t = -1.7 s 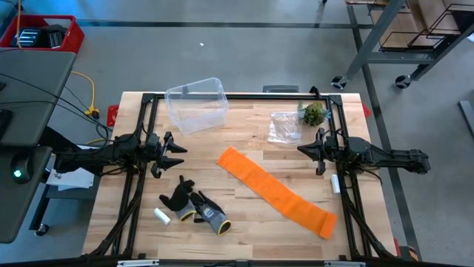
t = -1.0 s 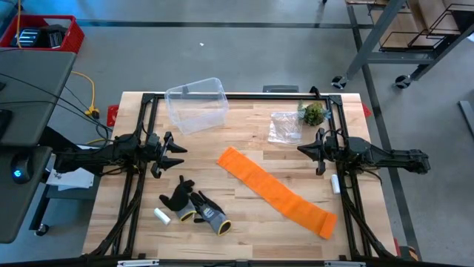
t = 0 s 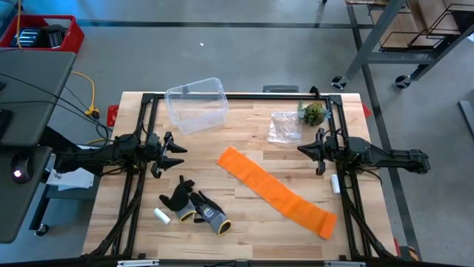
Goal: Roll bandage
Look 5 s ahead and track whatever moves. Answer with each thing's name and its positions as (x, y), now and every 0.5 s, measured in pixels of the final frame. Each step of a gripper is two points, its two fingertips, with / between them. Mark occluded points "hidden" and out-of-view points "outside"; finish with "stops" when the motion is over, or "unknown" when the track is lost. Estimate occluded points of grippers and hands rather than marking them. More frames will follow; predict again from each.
robot's left gripper: (187, 152)/(184, 161) (187, 152)/(184, 161) (187, 152)/(184, 161) (187, 152)/(184, 161) (187, 152)/(184, 161) (187, 152)/(184, 161) (183, 144)/(180, 153) (162, 125)/(152, 129) (195, 134)/(194, 136) (204, 141)/(204, 142) (204, 142)/(204, 142)
robot's right gripper: (297, 148)/(297, 148) (297, 148)/(297, 148) (297, 148)/(297, 148) (297, 148)/(297, 148) (302, 140)/(302, 140) (297, 151)/(297, 151) (257, 154)/(257, 154) (259, 144)/(259, 144) (300, 196)/(300, 196) (325, 227)/(332, 226) (324, 231)/(334, 231)

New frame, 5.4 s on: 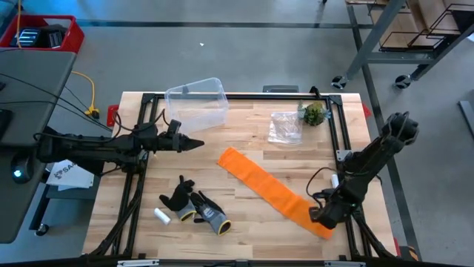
orange bandage: (276, 193) (276, 193) (276, 193) (276, 193) (276, 193) (276, 193) (265, 189) (254, 179) (245, 171) (238, 172) (238, 172)
robot's left gripper: (204, 144)/(204, 144) (205, 139)/(206, 139) (206, 142)/(207, 141) (207, 142)/(208, 143) (217, 153)/(220, 160) (233, 156)/(234, 160) (213, 162)/(213, 162) (192, 161)/(192, 161) (188, 166)/(188, 166) stops
robot's right gripper: (327, 224)/(336, 223) (327, 229)/(336, 227) (320, 226)/(329, 225) (325, 220)/(328, 220) (325, 219)/(325, 219) (324, 220)/(324, 220) (322, 211)/(322, 211) (307, 186)/(308, 186) (304, 173)/(304, 173) (295, 166)/(296, 166) (301, 169)/(301, 169)

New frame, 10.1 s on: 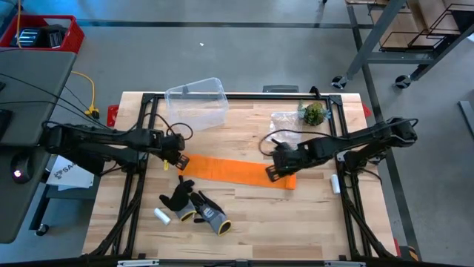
robot's left gripper: (180, 160)/(180, 160) (182, 158)/(182, 158) (186, 156)/(186, 156) (187, 158)/(187, 158) (179, 154)/(179, 154) (183, 151)/(183, 151) (190, 164)/(190, 164) (192, 166)/(192, 166) (188, 167)/(188, 167) (183, 167)/(183, 167) (181, 166)/(181, 166)
robot's right gripper: (274, 171)/(274, 171) (226, 168)/(226, 168) (220, 169)/(220, 169) (222, 170)/(222, 170) (226, 170)/(226, 170) (220, 163)/(220, 163) (222, 146)/(222, 146) (249, 131)/(249, 131) (288, 134)/(288, 134) (302, 157)/(302, 157) (314, 178)/(314, 178)

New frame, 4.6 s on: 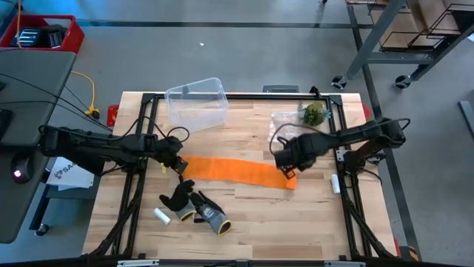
robot's left gripper: (183, 166)/(183, 166) (182, 166)/(182, 166) (181, 169)/(181, 169) (177, 169)/(177, 169) (173, 168)/(173, 168) (172, 168)/(172, 168) (168, 168)/(168, 168) stops
robot's right gripper: (303, 164)/(303, 164) (312, 181)/(312, 181) (311, 183)/(311, 183) (302, 180)/(302, 180) (294, 179)/(294, 179) (286, 176)/(286, 176) (275, 175)/(275, 175) (297, 176)/(297, 176) (292, 168)/(292, 168) (280, 165)/(280, 165) (287, 163)/(287, 163)

